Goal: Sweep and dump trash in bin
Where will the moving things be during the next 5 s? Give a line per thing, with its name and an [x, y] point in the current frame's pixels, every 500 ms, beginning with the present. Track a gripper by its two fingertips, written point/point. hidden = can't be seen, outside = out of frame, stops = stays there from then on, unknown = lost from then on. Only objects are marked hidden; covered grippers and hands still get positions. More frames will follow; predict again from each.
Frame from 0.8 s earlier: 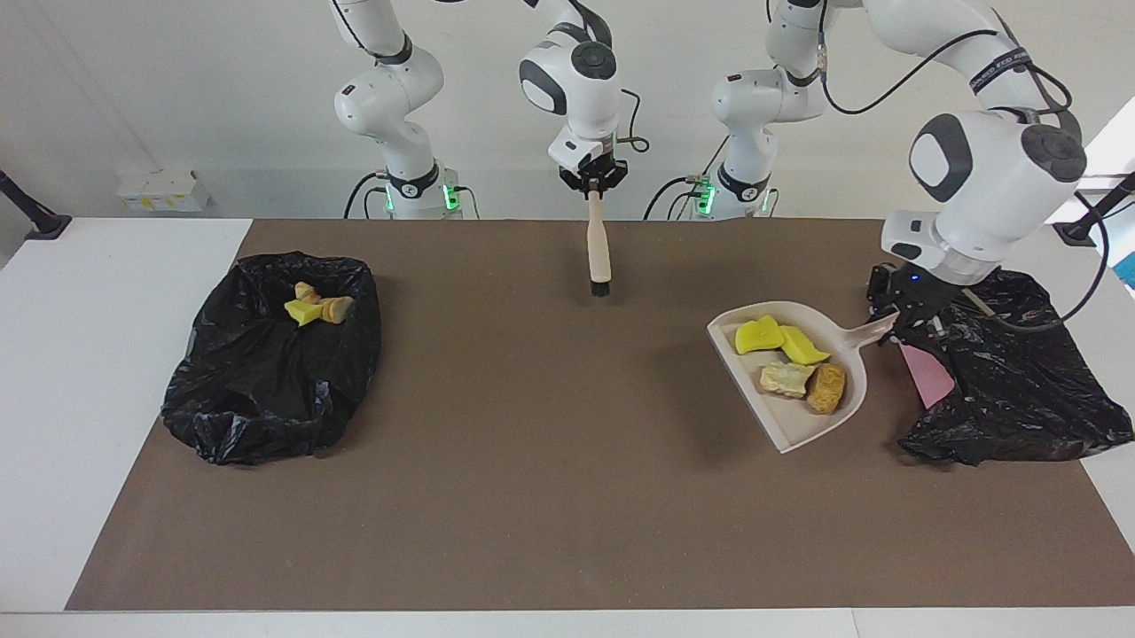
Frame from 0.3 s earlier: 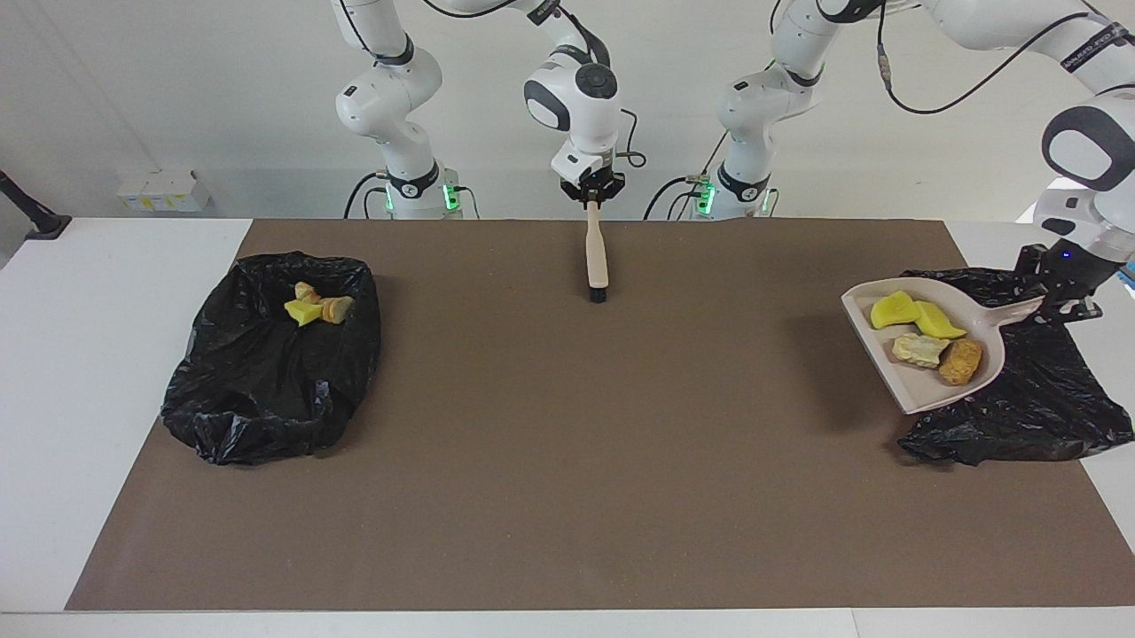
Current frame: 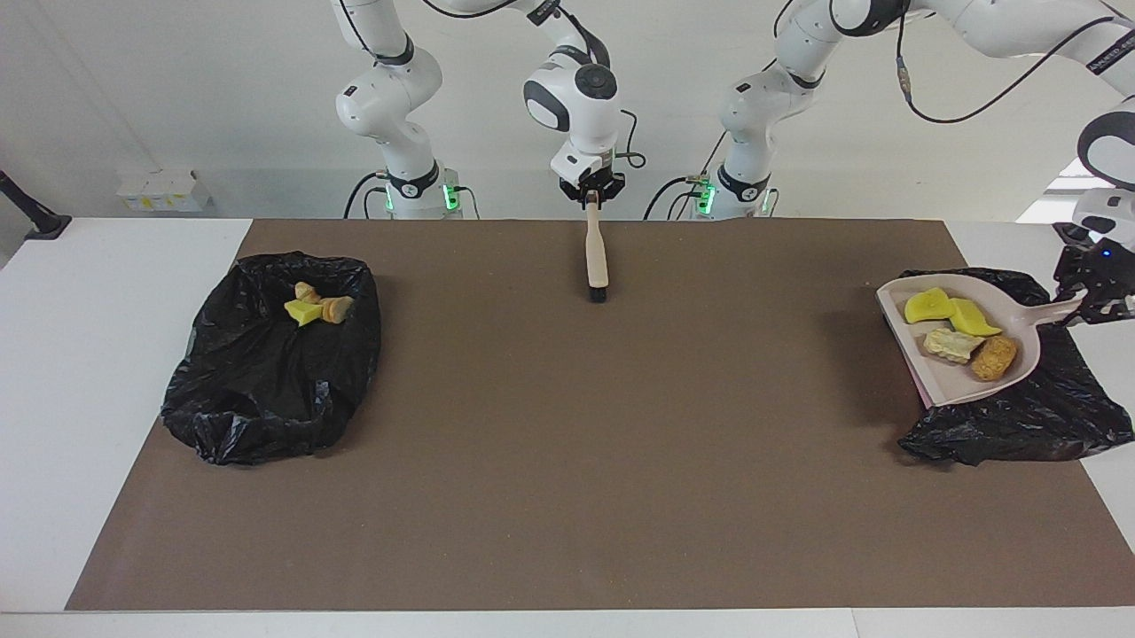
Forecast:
beige dustpan: [963, 333] [1005, 330] [1059, 330] [1081, 309] [1082, 302] [1034, 321] [979, 351] [919, 370] [827, 376] [710, 397] [654, 420]
yellow scrap: [928, 307] [969, 305] [1010, 308] [977, 324] [989, 328] hidden hidden [990, 328] stops
yellow scrap: [972, 317] [1017, 315] [1061, 315] [1003, 341] [1012, 349] hidden hidden [1013, 349] stops
pale tan food scrap: [951, 346] [993, 342] [1028, 347] [961, 354] [958, 354] [958, 354] hidden hidden [958, 354] stops
brown potato-like lump: [993, 358] [1039, 355] [1074, 356] [988, 380] [984, 381] [984, 381] hidden hidden [984, 381] stops
robot's left gripper: [1081, 309]/[1092, 324] outside outside outside outside [1107, 259]/[1126, 272] [1007, 274]/[1028, 283] [875, 289]/[896, 294] [777, 294]/[796, 298] [702, 327]/[719, 330] [655, 342]/[671, 345]
robot's right gripper: [582, 207]/[602, 206] [578, 212]/[611, 213] [571, 233]/[615, 234] [540, 236]/[591, 234] [457, 236]/[515, 236] [389, 208]/[449, 217] [345, 198]/[406, 206] [321, 205]/[383, 214] [319, 206]/[382, 216] [306, 207]/[368, 217] [306, 208]/[369, 217]

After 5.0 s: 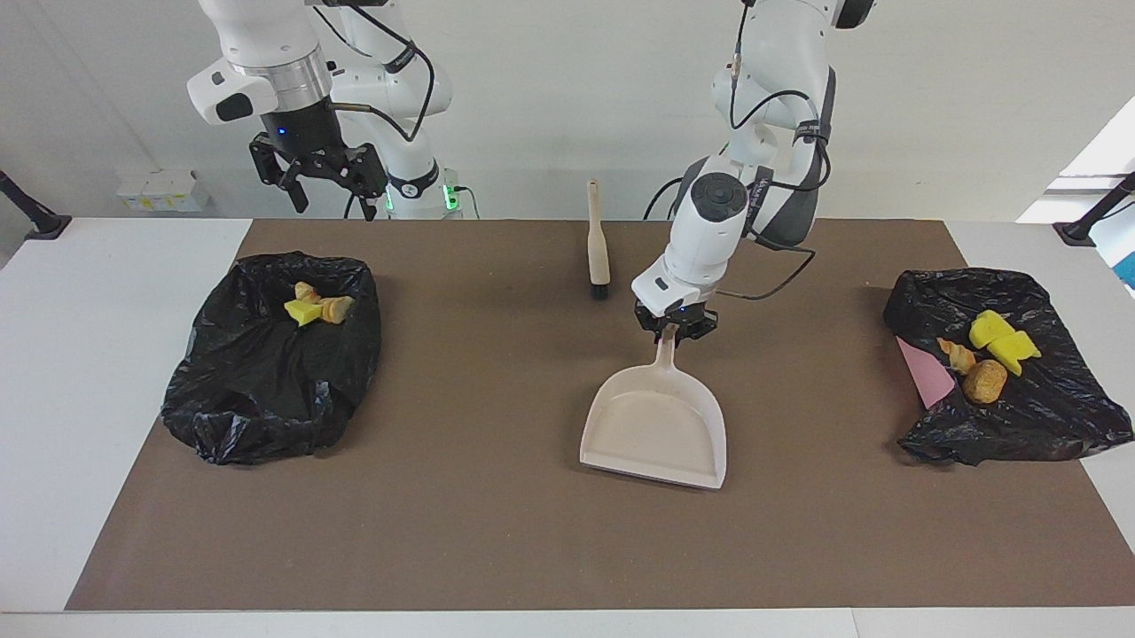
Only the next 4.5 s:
beige dustpan: [654, 420] [626, 413] stops
robot's left gripper: [655, 342]/[671, 345] [624, 339]/[640, 341] [618, 337]/[655, 338] [691, 360]/[742, 355] [788, 348]/[842, 345] [834, 286]/[893, 287] [846, 257]/[909, 262] [852, 249]/[916, 258] stops

